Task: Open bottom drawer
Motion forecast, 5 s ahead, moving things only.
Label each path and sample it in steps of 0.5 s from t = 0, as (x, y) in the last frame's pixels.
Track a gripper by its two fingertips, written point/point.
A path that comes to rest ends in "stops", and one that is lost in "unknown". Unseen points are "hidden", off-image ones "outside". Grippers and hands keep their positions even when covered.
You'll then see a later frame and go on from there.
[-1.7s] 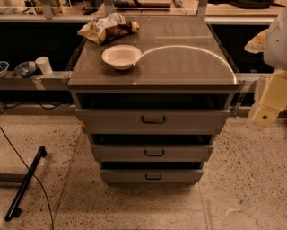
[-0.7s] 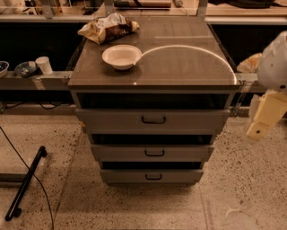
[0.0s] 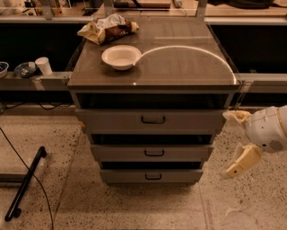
robot gripper with yellow fingers: (224, 115)/(223, 176) (221, 123)/(220, 185) (219, 131)/(217, 194) (211, 159)/(211, 220) (200, 162)/(205, 220) (185, 167)/(199, 225) (179, 174)/(197, 228) (174, 174)/(197, 225) (169, 174)/(197, 217) (165, 169)/(198, 205) (169, 170)/(198, 208)

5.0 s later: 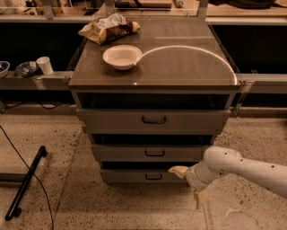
robot gripper with yellow fingers: (169, 170)/(198, 208) (171, 168)/(198, 205) (173, 165)/(197, 201) (176, 164)/(196, 200) (179, 168)/(196, 202) (183, 173)/(196, 205) (184, 171)/(194, 202) (185, 168)/(192, 198) (187, 164)/(194, 199) (187, 165)/(193, 196) (186, 169)/(190, 187)

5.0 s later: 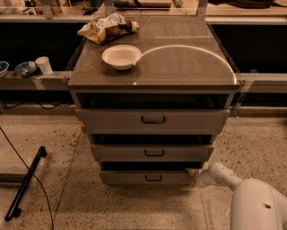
grey drawer with black handle: (152, 174) (152, 174) (152, 175) (152, 175) (152, 176) (152, 176) (152, 177) (152, 178) (152, 179) (152, 180) (152, 182)
robot gripper with yellow fingers: (186, 169)/(190, 187) (186, 168)/(191, 192) (186, 166)/(193, 196) (186, 165)/(193, 200) (184, 167)/(191, 203) (183, 171)/(186, 196) (183, 174)/(185, 191) (183, 175)/(185, 188) (183, 176)/(185, 189) (183, 177)/(186, 193) (182, 178)/(188, 204)

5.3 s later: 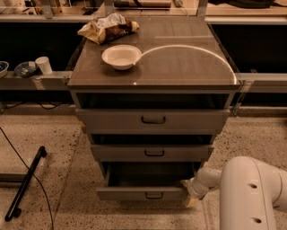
grey drawer with black handle: (152, 183) (152, 184) (152, 188) (152, 190) (152, 190) (152, 190) (152, 190) (152, 190) (152, 190) (152, 192) (152, 193)
robot gripper with yellow fingers: (181, 181)/(187, 207) (180, 186)/(185, 207) (181, 194)/(183, 207) (183, 196)/(186, 212) (184, 195)/(190, 215) (185, 190)/(195, 219) (186, 182)/(199, 226) (186, 183)/(198, 226) (187, 184)/(197, 226) (184, 193)/(192, 223) (182, 202)/(186, 220)

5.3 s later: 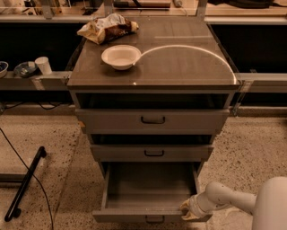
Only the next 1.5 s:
robot gripper with yellow fingers: (180, 208)/(182, 218) (181, 211)/(183, 222) (181, 211)/(184, 224) (180, 208)/(184, 226)

